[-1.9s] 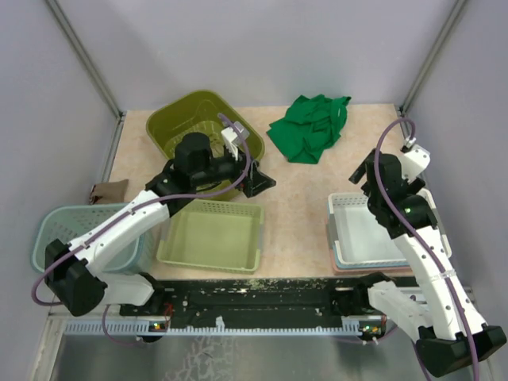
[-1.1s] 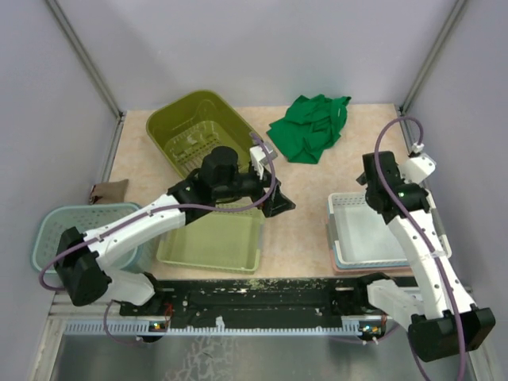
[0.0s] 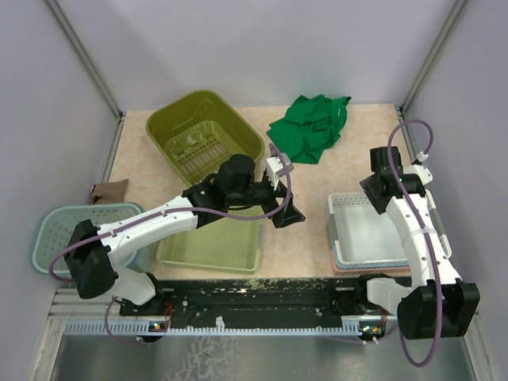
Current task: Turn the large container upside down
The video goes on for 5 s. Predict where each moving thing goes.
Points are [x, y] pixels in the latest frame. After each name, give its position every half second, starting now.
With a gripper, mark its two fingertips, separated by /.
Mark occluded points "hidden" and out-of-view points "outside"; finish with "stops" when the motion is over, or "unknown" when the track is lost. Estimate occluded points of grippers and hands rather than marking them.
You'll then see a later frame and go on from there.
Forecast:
white perforated basket: [387, 230] [387, 230] [391, 228] [395, 224] [385, 165] [370, 129] [346, 106] [343, 118] [306, 121] [325, 125] [333, 130]
blue perforated basket: [386, 233] [386, 233] [388, 232] [390, 229] [380, 211] [378, 207] stops
pink perforated basket: [384, 236] [384, 236] [385, 236] [386, 233] [377, 216] [375, 212] stops
green cloth: [310, 128] [310, 128] [310, 128] [310, 128] [310, 128] [310, 128] [310, 128] [308, 128] [277, 131] [272, 131] [271, 131]
robot's left gripper: [293, 196]/[305, 217] [293, 197]/[305, 219] [294, 198]/[306, 220] [294, 198]/[306, 220] [294, 193]/[306, 216] [288, 187]/[302, 210] [282, 182]/[297, 205] [284, 180]/[300, 202] [284, 181]/[299, 203] [287, 185]/[302, 206] [290, 185]/[304, 207]
robot's right gripper: [370, 190]/[379, 204] [369, 191]/[374, 200] [370, 195]/[370, 195] [375, 189]/[375, 190] [382, 140]/[382, 141] [357, 83]/[358, 84] [342, 93]/[342, 93] [337, 107]/[338, 107] [296, 108]/[297, 109] [337, 113]/[337, 114] [360, 120]/[362, 124]

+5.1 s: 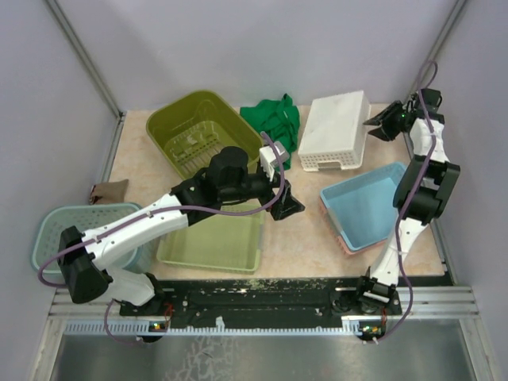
white perforated basket: [334, 132] [343, 141] [347, 142] [364, 143] [369, 143] [380, 143] [396, 142] stops
robot's left gripper: [290, 185]/[304, 207] [286, 181]/[303, 201] [266, 175]/[287, 192] [266, 178]/[287, 195] [269, 180]/[289, 197] [270, 182]/[290, 199] [274, 185]/[293, 202] [278, 185]/[296, 202] [278, 193]/[295, 211] stops
robot's right gripper: [364, 125]/[368, 132] [368, 110]/[382, 120] [287, 137]/[302, 140] [336, 128]/[352, 132] [301, 136]/[316, 136] [342, 138]/[358, 140] [323, 128]/[341, 130] [358, 167]/[374, 178] [349, 170]/[361, 184] [353, 179]/[358, 185] [363, 184]/[363, 185]

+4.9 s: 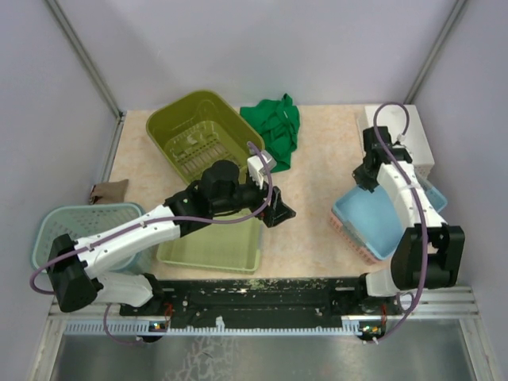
blue perforated basket: [388, 210] [383, 195] [385, 175] [369, 140] [328, 110] [308, 117] [295, 112] [319, 119] [323, 122] [295, 119] [290, 120]
pink perforated basket: [383, 215] [375, 204] [370, 209] stops
green cloth: [271, 131] [271, 131] [271, 131] [271, 131] [271, 131] [271, 131] [271, 131] [271, 131] [271, 131] [256, 134] [248, 135]
robot's left gripper: [279, 195]/[295, 213] [281, 196]/[297, 214] [281, 196]/[297, 214] [281, 195]/[297, 213] [269, 183]/[288, 201] stops
robot's right gripper: [361, 184]/[361, 185] [378, 168]/[379, 169] [381, 151]/[381, 152] [370, 132]/[371, 133] [327, 90]/[327, 90] [309, 106]/[309, 107] [300, 101]/[300, 102] [325, 107]/[325, 107] [328, 109]/[328, 109] [296, 107]/[296, 107] [291, 105]/[291, 105]

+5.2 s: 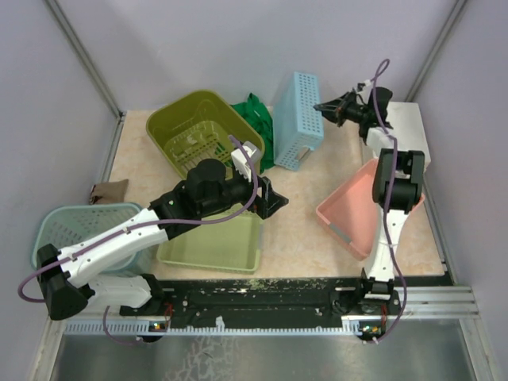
blue perforated basket: [298, 121] [313, 131] [316, 137] stops
pink perforated basket: [370, 209] [370, 209] [370, 209] [370, 209] [374, 216] [362, 215] [315, 192] [299, 209] [298, 216] [300, 220] [308, 218]
robot's right gripper: [312, 110]/[312, 110] [342, 128]/[349, 142] [352, 128]/[374, 142] [343, 179]/[364, 192] [345, 193]/[351, 197] [350, 190]/[350, 191] [316, 182]/[316, 183] [309, 196]/[309, 197] [308, 209]/[308, 210] [310, 211]/[310, 211] [319, 209]/[319, 210]

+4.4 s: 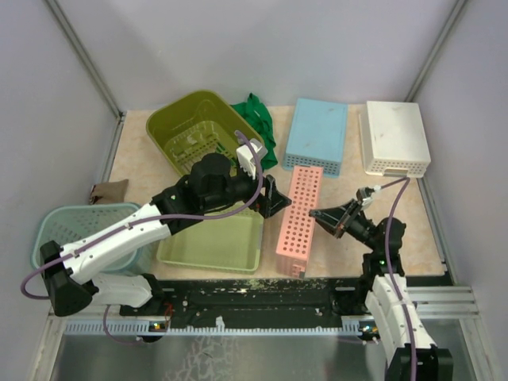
pink perforated basket: [299, 221] [307, 218] [314, 216] [310, 209] [302, 211] [309, 213] [334, 220] [344, 223] [359, 224] [378, 226] [394, 227]
robot's left gripper: [271, 184]/[291, 200] [272, 184]/[291, 201] [274, 187]/[293, 204] [276, 188]/[294, 205] [276, 203]/[299, 211] [271, 194]/[297, 198] [306, 214]/[327, 222] [261, 162]/[283, 168] [221, 158]/[247, 159] [233, 163]/[257, 166] [236, 164]/[259, 167]
robot's right gripper: [310, 211]/[310, 212] [317, 209]/[318, 210] [332, 204]/[335, 207] [358, 222]/[362, 226] [360, 204]/[371, 215] [359, 196]/[373, 209] [365, 192]/[381, 205] [330, 191]/[343, 198] [292, 211]/[308, 216] [329, 202]/[344, 212] [315, 217]/[333, 225]

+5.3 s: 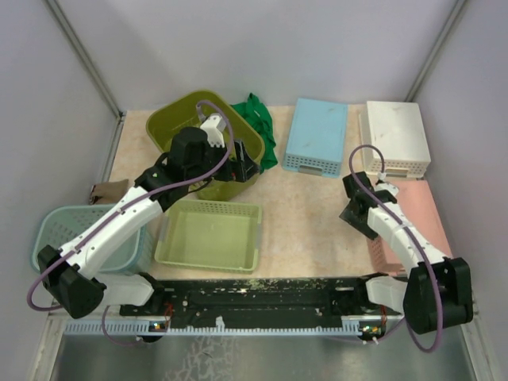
large olive green tub: [205, 144] [205, 144] [205, 144] [205, 144] [206, 144] [207, 143] [208, 122] [233, 121] [243, 122] [205, 116] [165, 109]
robot's left gripper: [236, 165]/[259, 168] [236, 166]/[259, 168] [236, 166]/[259, 169] [213, 163]/[238, 161] [158, 162]/[182, 150] [173, 169]/[179, 166] [169, 130]/[169, 130] [185, 118]/[185, 118] [201, 124]/[201, 124] [176, 129]/[176, 129] [130, 109]/[130, 109]
robot's right gripper: [351, 222]/[369, 234] [337, 209]/[355, 219] [352, 215]/[371, 227] [321, 195]/[339, 202] [318, 197]/[336, 204] [318, 198]/[335, 205] [317, 199]/[335, 205] [323, 183]/[341, 190] [322, 158]/[343, 158] [288, 169]/[311, 162] [295, 168]/[321, 164]

